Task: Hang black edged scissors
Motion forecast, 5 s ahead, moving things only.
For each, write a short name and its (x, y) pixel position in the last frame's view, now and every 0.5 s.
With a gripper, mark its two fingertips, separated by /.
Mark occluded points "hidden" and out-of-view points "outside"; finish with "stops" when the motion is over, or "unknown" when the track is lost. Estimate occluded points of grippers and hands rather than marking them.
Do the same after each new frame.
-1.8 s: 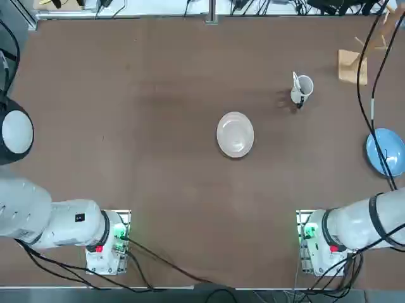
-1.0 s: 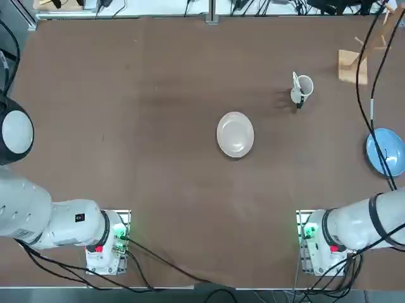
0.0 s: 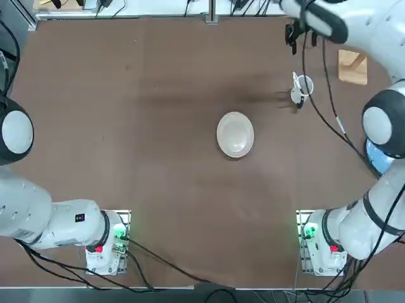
scissors with white handles and black blades: (297, 87) (297, 87) (297, 87) (297, 87) (297, 87) (297, 87) (297, 87) (299, 87) (300, 86) (300, 84) (302, 74)
right gripper: (294, 54)/(314, 46) (288, 65)/(306, 59) (284, 74)/(302, 69) (285, 81)/(303, 76) (287, 86)/(304, 82) (289, 86)/(304, 83) (292, 85)/(302, 83) (295, 85)/(301, 83) (296, 84)/(302, 82) (296, 82)/(302, 80) (298, 73)/(303, 71)

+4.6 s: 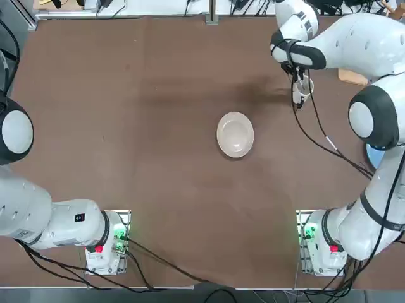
scissors with white handles and black blades: (301, 83) (302, 71) (304, 59) (310, 45) (325, 30) (346, 23) (356, 20) (362, 14) (367, 12) (371, 13) (374, 13)
right gripper: (296, 81)/(302, 80) (298, 70)/(304, 69) (300, 59)/(306, 58) (306, 46)/(312, 45) (323, 27)/(330, 26) (345, 19)/(352, 18) (357, 15)/(364, 15) (366, 11)/(372, 11) (373, 9)/(378, 9) (377, 9)/(381, 10) (380, 9)/(385, 11)

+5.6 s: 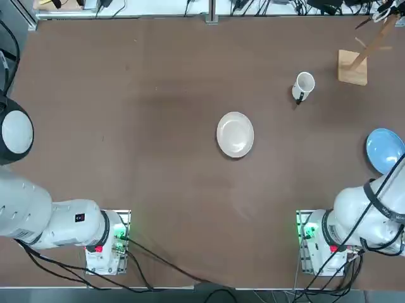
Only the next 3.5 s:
scissors with white handles and black blades: (377, 16) (378, 20) (379, 24) (379, 26) (380, 24) (381, 25) stops
right gripper: (382, 12)/(387, 14) (383, 15)/(388, 17) (385, 18)/(389, 20) (384, 17)/(390, 23) (379, 11)/(394, 26) outside outside outside

